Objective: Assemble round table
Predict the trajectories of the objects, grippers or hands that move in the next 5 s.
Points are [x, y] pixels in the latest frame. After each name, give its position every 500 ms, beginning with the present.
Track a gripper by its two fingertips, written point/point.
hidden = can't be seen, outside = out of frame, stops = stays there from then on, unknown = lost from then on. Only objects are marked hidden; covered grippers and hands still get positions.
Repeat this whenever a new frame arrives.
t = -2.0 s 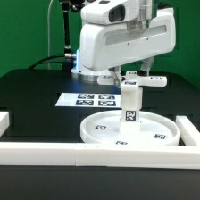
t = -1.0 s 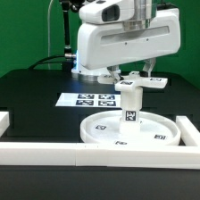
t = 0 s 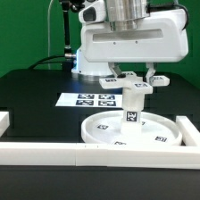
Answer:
gripper: [124, 84]/[145, 85] [128, 84]/[142, 87] [132, 84]/[138, 87] [135, 84]/[136, 88] [133, 70]/[140, 74] [130, 74]/[147, 77] [129, 74]/[160, 73] [126, 76]/[161, 72] [129, 76]/[160, 70] [131, 77]/[150, 70] [133, 78]/[141, 71]

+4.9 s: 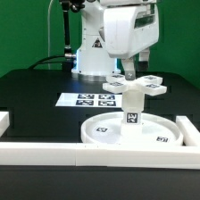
gripper: [133, 78]/[142, 71] [136, 82]/[138, 75] [134, 89]/[136, 80] [132, 92]/[135, 83] [132, 91]/[134, 84] [127, 91]/[137, 85] [124, 90]/[144, 86] [121, 90]/[145, 87] [122, 89]/[145, 88] [125, 88]/[143, 90] [129, 87]/[138, 91]

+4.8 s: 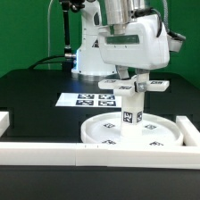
gripper: [128, 88]/[140, 91] [130, 87]/[137, 91] [128, 75]/[142, 79] [128, 71]/[145, 74] [127, 74]/[159, 74] [124, 76]/[159, 73] [125, 77]/[154, 71] [127, 78]/[146, 71] [133, 79]/[136, 73] [138, 81]/[129, 76] [139, 85]/[129, 79]

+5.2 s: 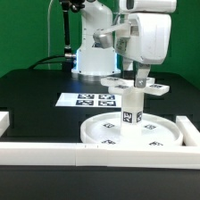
gripper: [139, 86]/[129, 80] [137, 89]/[128, 82] [135, 88]/[129, 84] [130, 88]/[131, 84] [124, 88]/[136, 84] [122, 87]/[140, 85] [119, 87]/[142, 85] [120, 86]/[144, 86] [122, 85]/[143, 86] [124, 85]/[141, 87] [129, 85]/[137, 87]

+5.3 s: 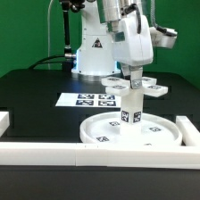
gripper: [130, 85]/[137, 88] [132, 70]/[144, 73] [130, 72]/[151, 74] [128, 72]/[160, 71] [125, 75]/[159, 71] [128, 74]/[155, 70] [134, 76]/[145, 71] [137, 76]/[136, 72] [140, 82]/[131, 77] [139, 87]/[130, 81] [138, 90]/[130, 84]

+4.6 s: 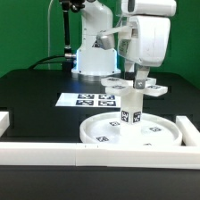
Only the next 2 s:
white cross-shaped table base: [133, 91] [133, 91] [132, 91] [129, 91] [127, 91]
white table leg: [131, 121] [131, 121] [131, 121] [128, 122] [126, 122]
round white tabletop: [131, 132] [131, 132] [131, 132] [128, 132] [126, 132]
gripper: [139, 88]/[130, 82] [137, 89]/[130, 84] [134, 89]/[130, 85] [124, 89]/[131, 85] [119, 88]/[134, 85]

